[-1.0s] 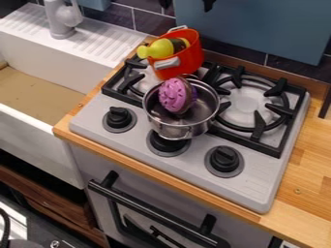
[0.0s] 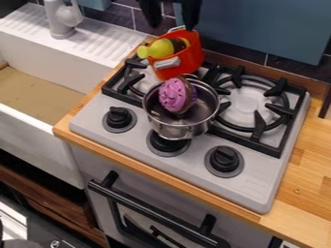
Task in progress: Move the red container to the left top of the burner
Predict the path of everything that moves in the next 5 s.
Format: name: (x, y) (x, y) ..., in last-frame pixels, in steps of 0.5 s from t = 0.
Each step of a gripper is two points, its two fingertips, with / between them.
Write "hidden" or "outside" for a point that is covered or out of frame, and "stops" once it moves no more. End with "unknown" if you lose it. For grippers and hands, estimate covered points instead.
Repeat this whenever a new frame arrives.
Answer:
red pot with grey handles: (175, 54) (175, 54) (175, 53) (175, 54) (175, 54) (169, 50) (164, 46) (162, 43) (161, 43) (156, 47) (137, 53)
yellow toy bottle: (164, 48) (163, 48) (163, 48) (161, 48) (158, 47) (154, 42) (150, 36) (148, 33) (148, 34) (142, 38) (123, 44)
black robot gripper: (154, 27)/(190, 29) (164, 36)/(199, 35) (174, 45)/(207, 42) (182, 48)/(207, 47) (189, 48)/(200, 51) (184, 46)/(194, 49) (178, 45)/(188, 48) (176, 43)/(186, 48) (175, 45)/(184, 49) (168, 49)/(178, 54) (148, 55)/(158, 60)

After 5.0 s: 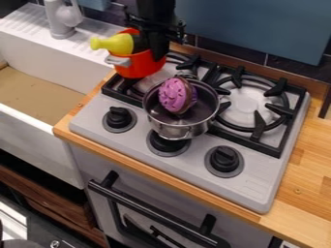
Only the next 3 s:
red pot with grey handles: (137, 53) (137, 52) (141, 55) (144, 58) (144, 57) (148, 57) (148, 57)
yellow toy bottle: (123, 44) (124, 43) (131, 48) (137, 52) (138, 51) (144, 54) (145, 55)
black robot gripper: (148, 55)/(158, 60) (148, 55)/(158, 60) (151, 59)/(165, 64) (154, 60)/(173, 66) (157, 50)/(188, 58) (160, 40)/(191, 50) (171, 28)/(202, 39)

